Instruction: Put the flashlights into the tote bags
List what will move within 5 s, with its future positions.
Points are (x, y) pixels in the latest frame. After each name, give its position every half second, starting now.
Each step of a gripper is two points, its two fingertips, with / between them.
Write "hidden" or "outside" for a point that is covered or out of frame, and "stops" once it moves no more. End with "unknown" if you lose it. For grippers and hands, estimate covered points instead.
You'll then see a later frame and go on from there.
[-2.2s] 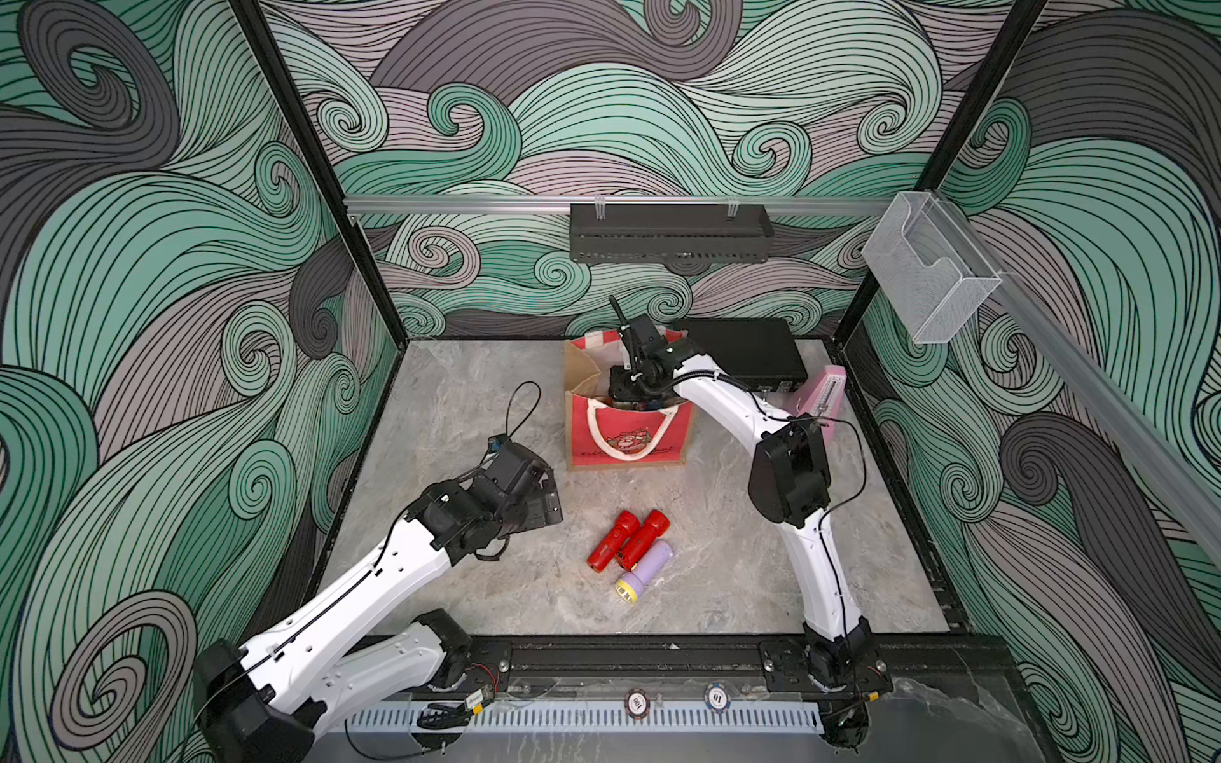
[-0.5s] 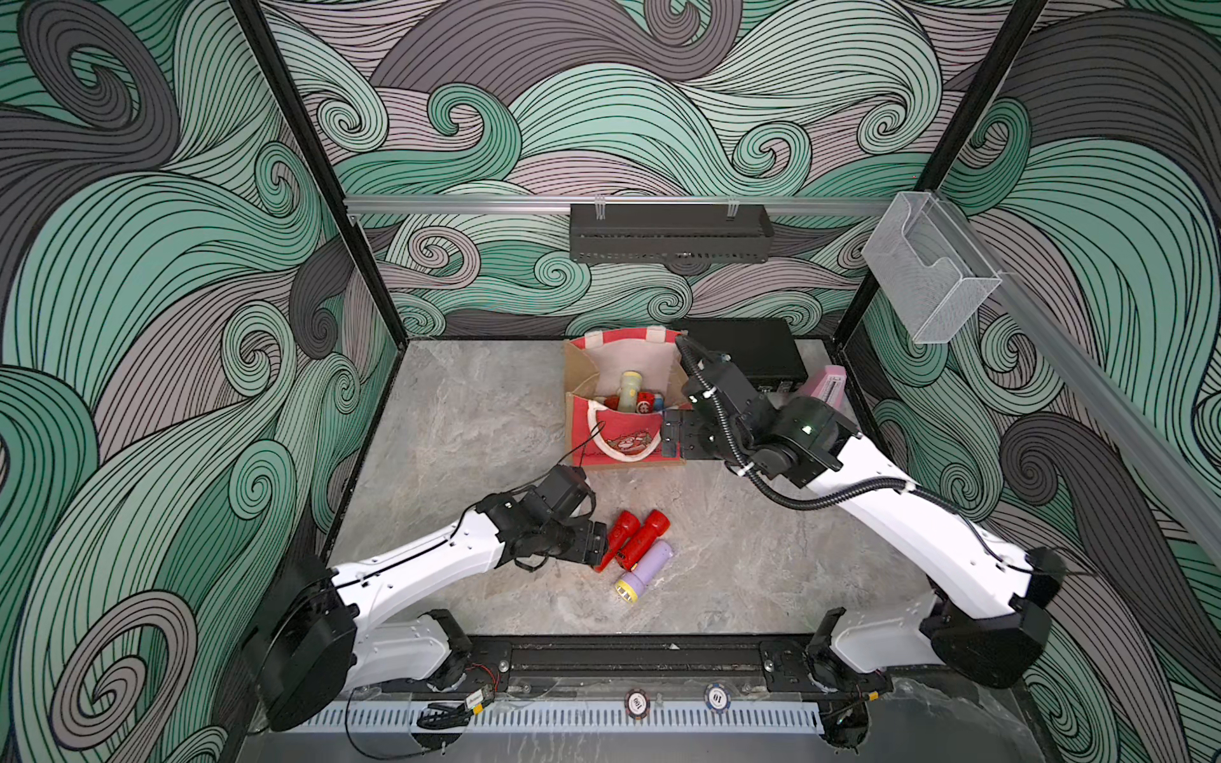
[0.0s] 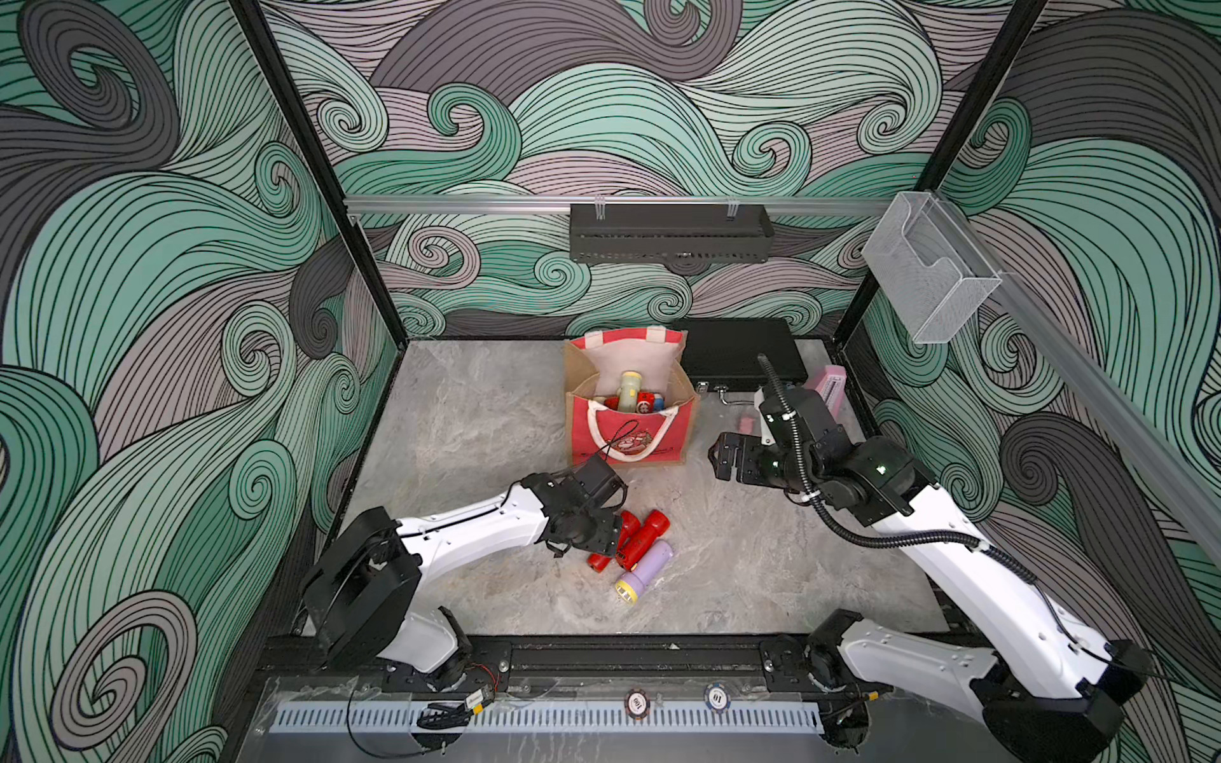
red flashlight: (612, 540) (612, 540) (609, 540) hidden (580, 532) (581, 494) (617, 421) (649, 368) (654, 353) hidden hidden
robot's left gripper: (577, 533)/(615, 542) (576, 538)/(614, 548) (581, 541)/(612, 550) (585, 547)/(603, 552) (573, 555)/(591, 558) (560, 531)/(580, 534) (608, 442)/(629, 447) (633, 386)/(653, 387) (637, 381)/(654, 381) (633, 389)/(651, 389) (628, 404)/(645, 403)

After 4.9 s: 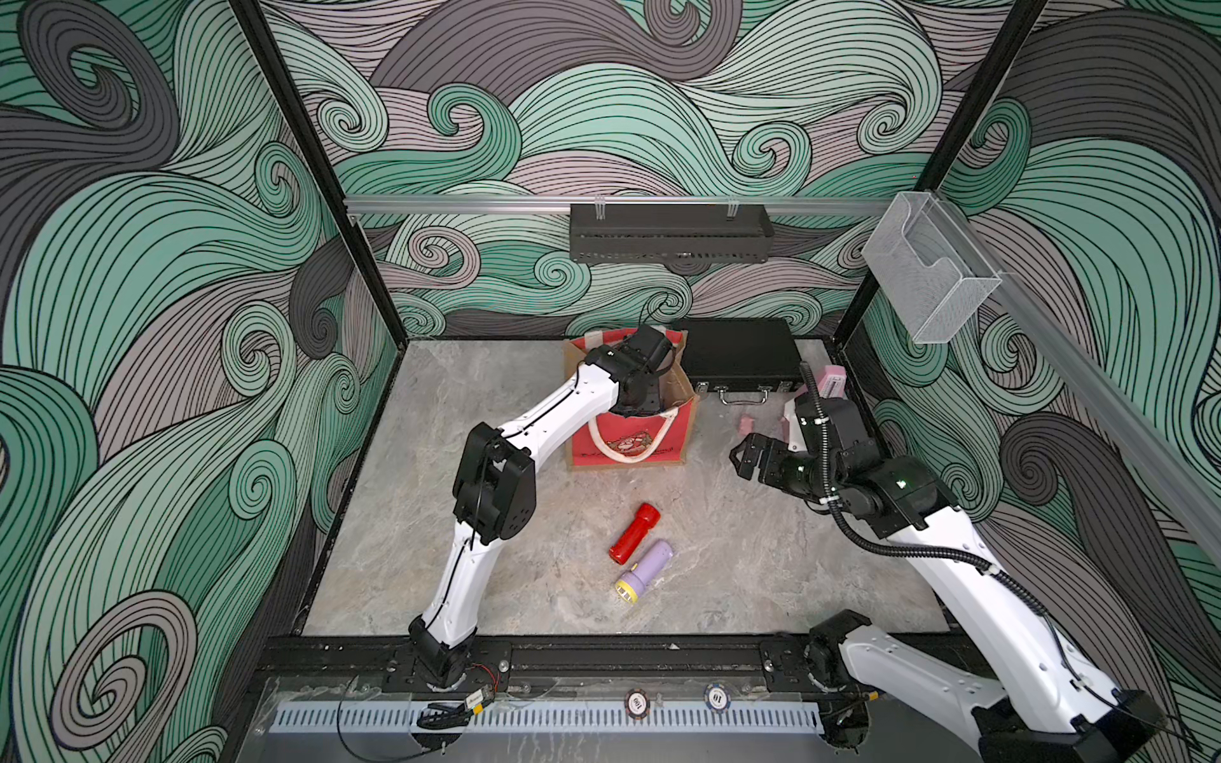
robot's left gripper: (629, 403)/(646, 403) (619, 396)/(655, 395) (626, 366)/(678, 366) (575, 412)/(628, 416) (525, 465)/(578, 466) (481, 525)/(534, 518) (477, 532)/(530, 526) stops
robot's right gripper: (732, 455)/(780, 473) (730, 442)/(777, 458) (729, 447)/(776, 465) (715, 472)/(763, 490) (684, 491)/(734, 506) (653, 526)/(704, 533) (644, 557)/(694, 561) (637, 569)/(684, 574) (630, 562)/(674, 569) (634, 558)/(671, 566) (649, 566)/(668, 570)

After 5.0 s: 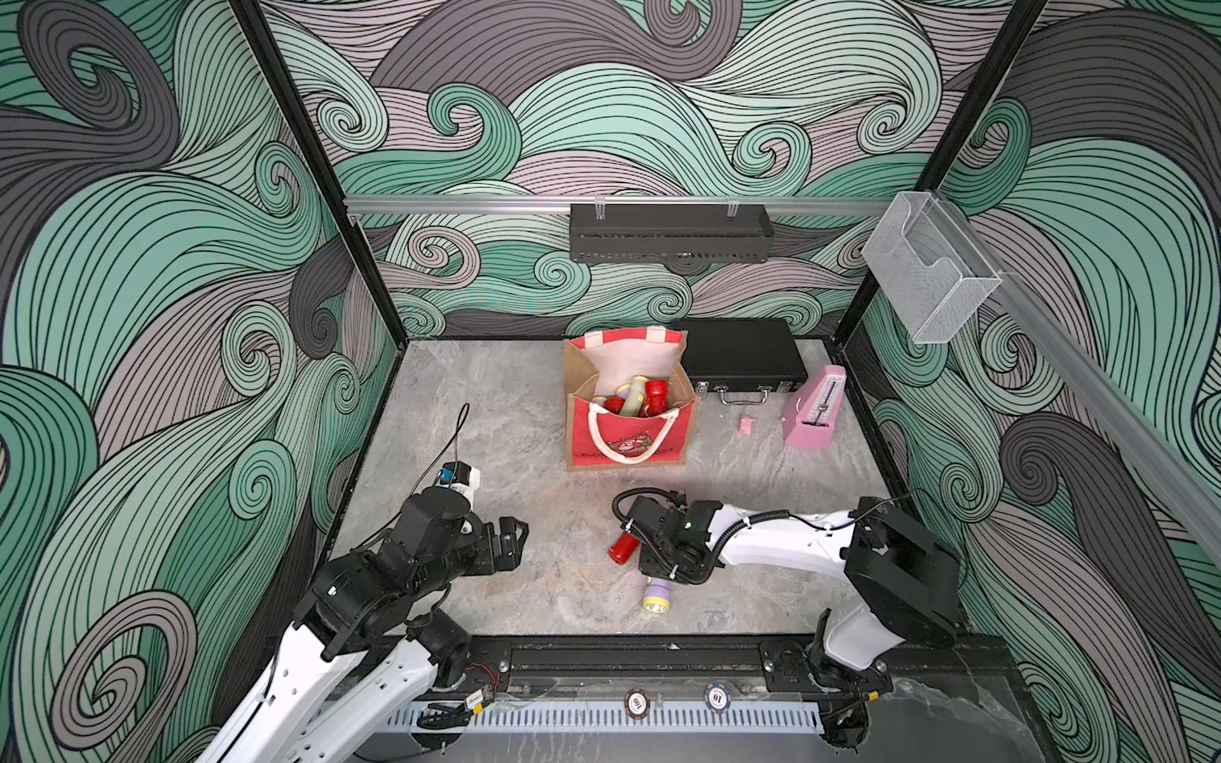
purple flashlight: (658, 578) (663, 571) (670, 536) (656, 433) (648, 381) (638, 374) (627, 391) (615, 397) (601, 401) stops
robot's left gripper: (476, 533)/(528, 529) (474, 532)/(527, 527) (481, 528)/(532, 523) (493, 518)/(543, 514) (503, 495)/(554, 491) (508, 480)/(558, 470) (530, 462)/(576, 455) (531, 459)/(577, 456) (526, 471)/(573, 473) (523, 492)/(568, 498) (511, 511)/(556, 518)
robot's right gripper: (650, 566)/(668, 570) (656, 566)/(674, 570) (654, 520)/(674, 520) (638, 412)/(659, 410) (638, 359)/(657, 356) (619, 362)/(636, 361) (615, 376)/(631, 376) (604, 365)/(642, 366) (605, 370)/(652, 370) (625, 471)/(674, 473) (621, 538)/(669, 538)

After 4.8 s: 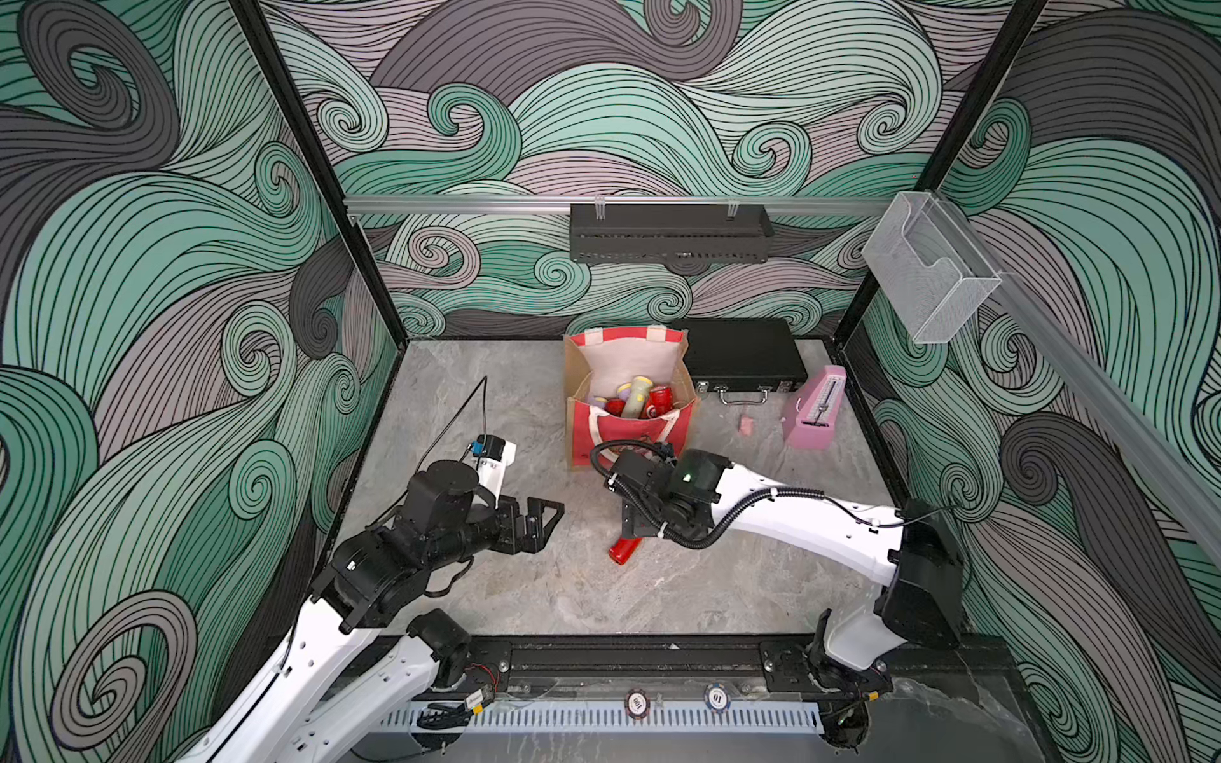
red flashlight: (635, 532) (635, 532) (635, 532) (640, 537) (644, 541) (649, 546) (666, 559) (674, 542) (681, 455) (676, 397) (653, 382)
robot's left gripper: (518, 503)/(563, 509) (498, 522)/(545, 529) (493, 523)/(541, 529) (493, 522)/(542, 528) (495, 520)/(544, 526) (499, 516)/(547, 522) (500, 515)/(548, 522) (513, 504)/(559, 511) (534, 482)/(580, 487) (548, 445)/(596, 447) (551, 402)/(599, 400)
robot's right gripper: (633, 524)/(682, 525) (608, 539)/(653, 539) (613, 535)/(652, 538) (618, 537)/(651, 539) (624, 541)/(652, 542) (641, 546)/(658, 547) (656, 557)/(674, 557) (660, 536)/(680, 533) (669, 438)/(691, 435) (653, 370)/(673, 368) (628, 358)/(646, 358)

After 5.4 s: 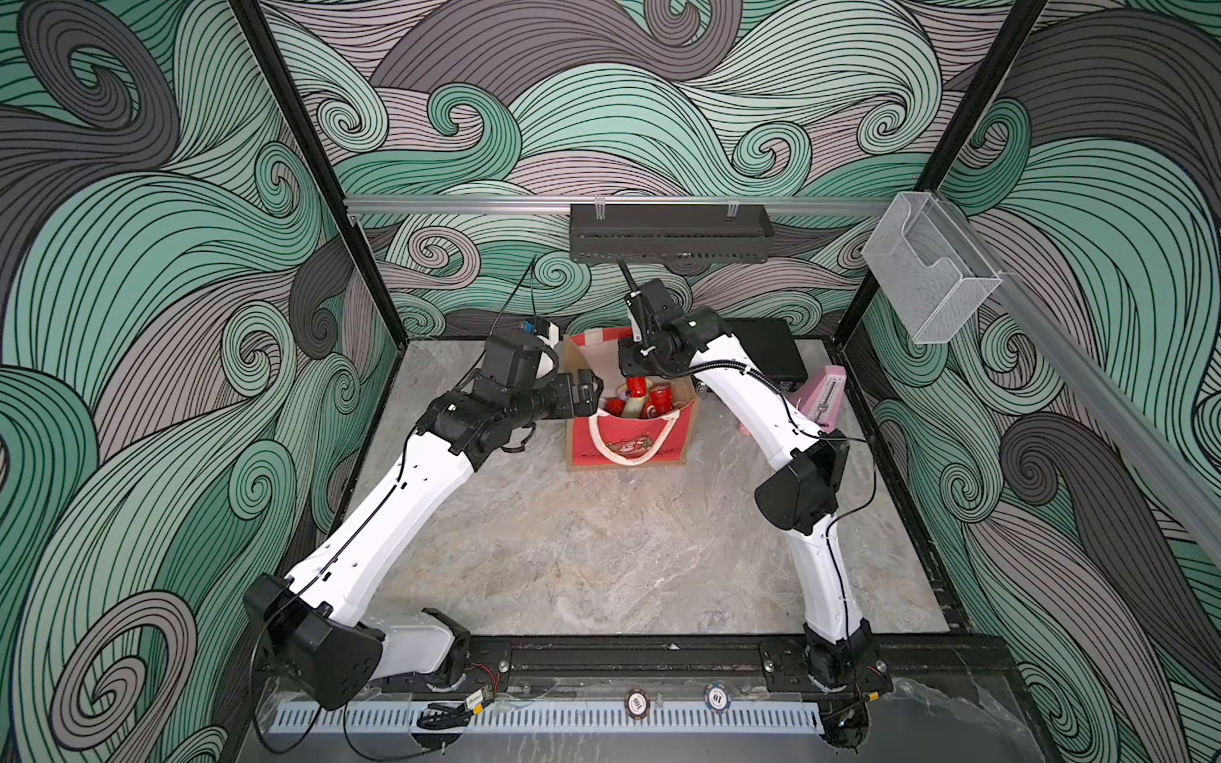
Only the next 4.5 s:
red flashlight: (635, 370) (624, 383) (610, 394) stops
robot's left gripper: (554, 389)/(601, 385) (550, 387)/(598, 383) (538, 392)/(587, 387) (513, 419)/(564, 415) (474, 461)/(528, 454) (431, 457)/(489, 450) (426, 463)/(476, 456) (428, 450)/(476, 439) stops
robot's right gripper: (622, 364)/(639, 364) (620, 378)/(636, 377) (613, 371)/(641, 370) (612, 346)/(652, 344) (648, 398)/(706, 390) (787, 433)/(850, 442) (785, 453)/(840, 460) (776, 439)/(825, 446) (764, 435)/(810, 440) (764, 431)/(810, 436)

